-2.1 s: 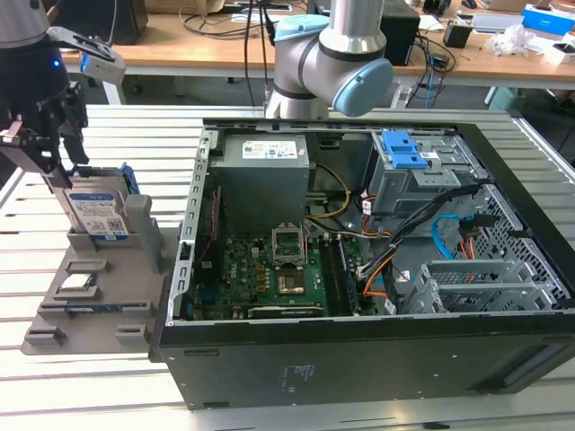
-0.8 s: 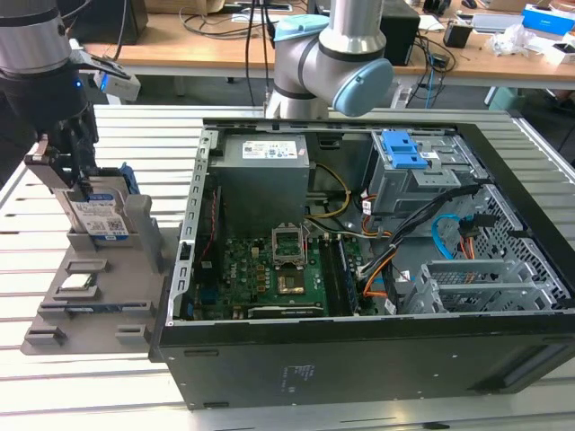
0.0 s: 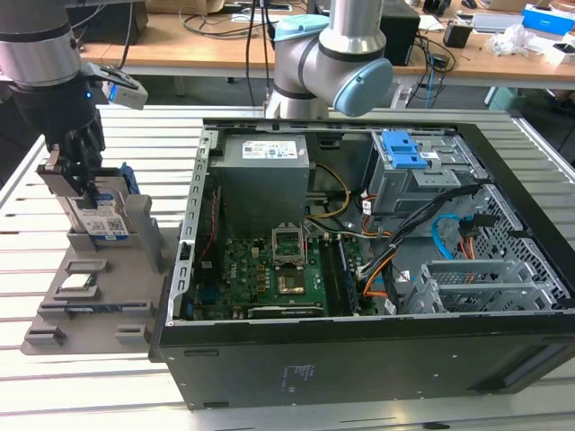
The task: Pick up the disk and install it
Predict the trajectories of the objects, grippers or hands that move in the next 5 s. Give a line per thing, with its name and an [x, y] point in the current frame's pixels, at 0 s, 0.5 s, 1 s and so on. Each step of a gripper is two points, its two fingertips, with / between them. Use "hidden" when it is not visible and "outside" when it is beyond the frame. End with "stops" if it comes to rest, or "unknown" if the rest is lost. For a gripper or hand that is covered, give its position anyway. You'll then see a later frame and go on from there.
hard disk in blue caddy: [100, 208] [100, 208] [101, 207] [101, 207] [101, 207] [97, 200] [90, 189] [88, 186] [87, 183] [86, 180] [84, 177]
black robot gripper: [86, 207]/[98, 183] [88, 205]/[97, 186] [90, 203]/[94, 191] [90, 203]/[94, 191] [90, 203]/[94, 191] [86, 196]/[91, 184] [81, 184]/[86, 172] [80, 182]/[85, 170] [79, 179]/[84, 167] [78, 176]/[83, 164] [76, 172]/[81, 161]

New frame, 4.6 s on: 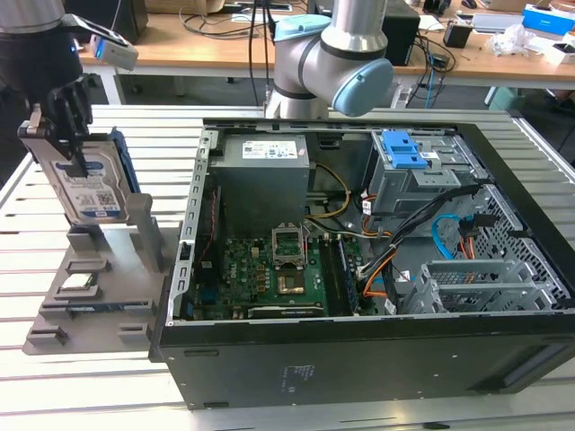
hard disk in blue caddy: [85, 180] [83, 176] [81, 173] [79, 170] [78, 167] [77, 164] [75, 160] [74, 156] [73, 153] [71, 148] [70, 143]
black robot gripper: [77, 175]/[83, 163] [76, 172]/[81, 160] [74, 168]/[79, 156] [72, 165]/[78, 153] [71, 162]/[76, 150] [69, 158]/[74, 146] [67, 154]/[73, 142] [65, 150]/[71, 138] [64, 146]/[70, 135] [62, 143]/[68, 131] [60, 137]/[66, 126]

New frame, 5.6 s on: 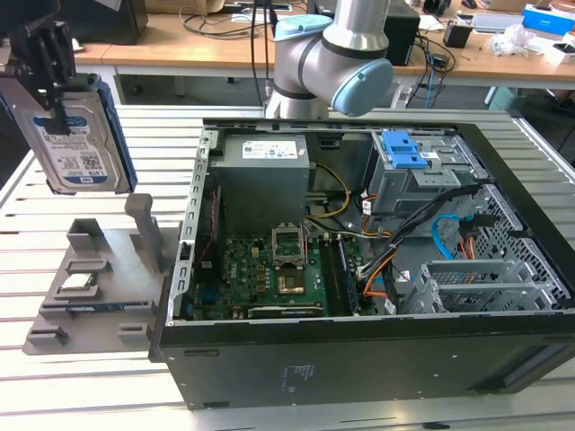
hard disk in blue caddy: [68, 138] [67, 133] [65, 128] [63, 124] [62, 119] [60, 114] [58, 108] [57, 103] [54, 95] [52, 88] [50, 81]
black robot gripper: [57, 133]/[64, 121] [55, 126]/[61, 114] [52, 121]/[59, 109] [50, 117]/[57, 105] [48, 111]/[55, 100] [46, 106]/[53, 94] [42, 99]/[49, 87] [40, 94]/[47, 82] [36, 86]/[43, 74] [32, 78]/[40, 66] [28, 70]/[36, 58]

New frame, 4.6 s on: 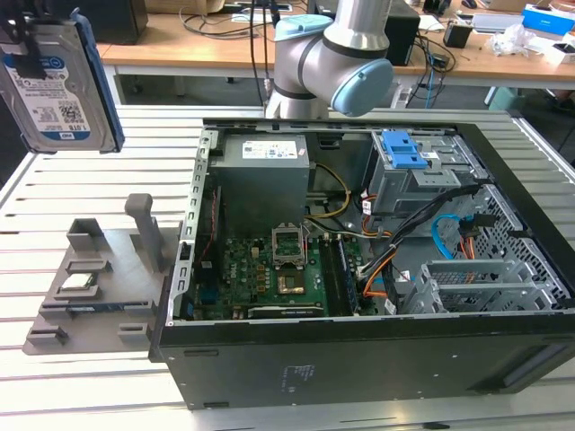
hard disk in blue caddy: [52, 87] [49, 80] [47, 73] [47, 67] [46, 61] [45, 55] [54, 52] [68, 53] [82, 54] [97, 54] [115, 54]
black robot gripper: [31, 76]/[40, 65] [27, 68]/[36, 57] [25, 60]/[33, 50] [23, 54]/[31, 43] [22, 48]/[30, 37] [20, 41]/[28, 30] [30, 39]/[38, 28] [47, 39]/[54, 28] [64, 39]/[70, 29] [80, 40]/[86, 29] [101, 41]/[106, 30]

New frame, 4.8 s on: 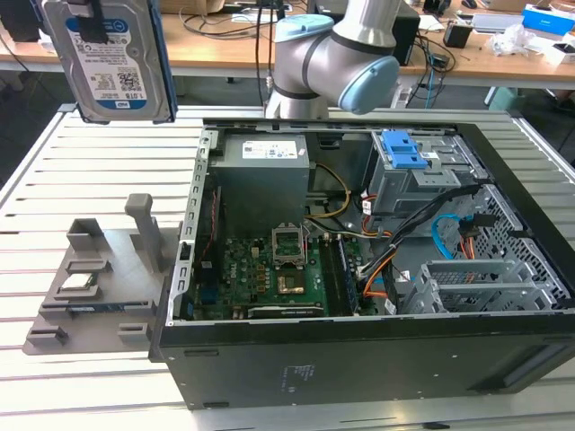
hard disk in blue caddy: [110, 54] [124, 54] [137, 55] [146, 55] [157, 55] [167, 55] [175, 55] [184, 55] [194, 55] [203, 55] [217, 55]
black robot gripper: [94, 40]/[100, 30] [110, 41]/[115, 30] [124, 41]/[128, 31] [134, 41]/[138, 31] [145, 42]/[149, 31] [156, 42]/[160, 31] [165, 42]/[168, 31] [174, 42]/[177, 32] [185, 43]/[187, 32] [195, 43]/[197, 32] [209, 43]/[211, 32]

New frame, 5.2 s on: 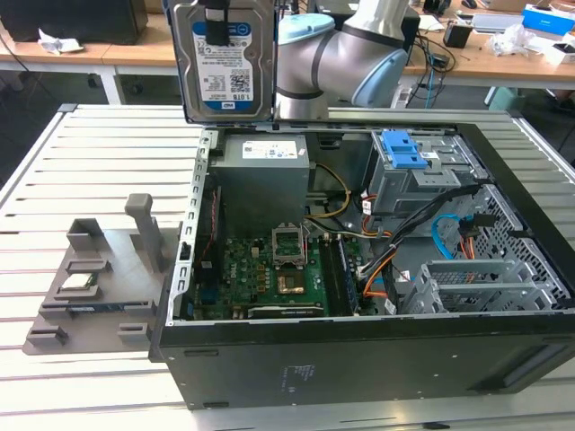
hard disk in blue caddy: [225, 55] [238, 55] [252, 56] [267, 56] [283, 56] [299, 56] [316, 57] [334, 57] [346, 57] [361, 58] [369, 58]
black robot gripper: [217, 43]/[219, 32] [231, 44]/[233, 33] [247, 44]/[247, 33] [263, 45]/[264, 34] [280, 45]/[280, 34] [297, 45]/[296, 35] [314, 46]/[314, 35] [333, 47]/[332, 36] [346, 48]/[344, 37] [361, 48]/[359, 37] [370, 48]/[367, 38]

